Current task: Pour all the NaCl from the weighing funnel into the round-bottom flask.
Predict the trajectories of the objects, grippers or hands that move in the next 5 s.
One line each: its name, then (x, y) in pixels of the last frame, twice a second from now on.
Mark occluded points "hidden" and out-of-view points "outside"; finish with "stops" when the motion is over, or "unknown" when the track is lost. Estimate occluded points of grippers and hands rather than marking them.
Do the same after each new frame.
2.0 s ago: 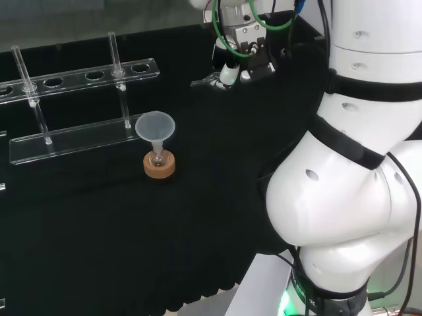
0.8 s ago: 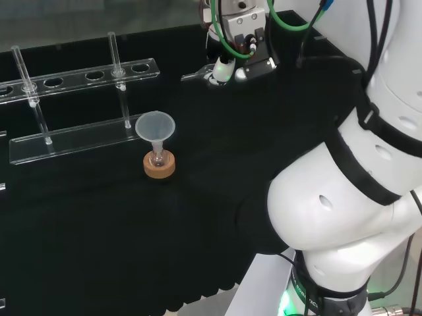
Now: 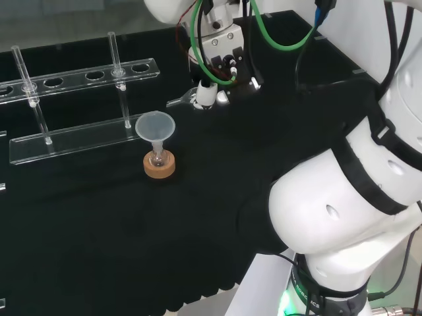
clear glass weighing funnel: (191, 97) (189, 103) (184, 107) (183, 107) (182, 107) (181, 107) (175, 105) (170, 103) (166, 100) (171, 99) (185, 103)
robot's hand: (206, 105) (203, 110) (200, 112) (198, 111) (198, 111) (198, 110) (195, 110) (195, 110) (181, 97) (185, 92) (204, 101)

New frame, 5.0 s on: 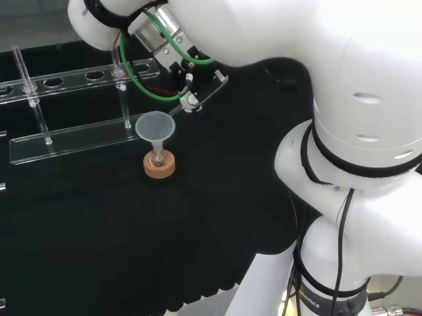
clear glass weighing funnel: (185, 103) (169, 112) (167, 115) (163, 122) hidden hidden hidden hidden hidden hidden hidden
robot's hand: (204, 101) (187, 106) (188, 103) (189, 102) (190, 99) (187, 99) (184, 97) (181, 96) (179, 95) (179, 94) (183, 90)

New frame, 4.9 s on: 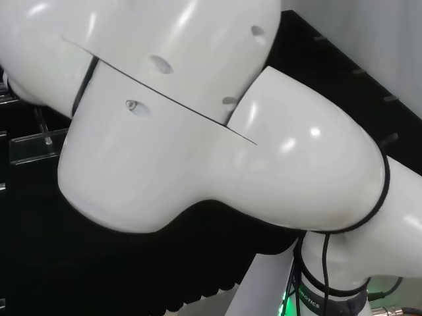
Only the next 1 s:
robot's hand: (182, 91) (185, 88) (192, 84)

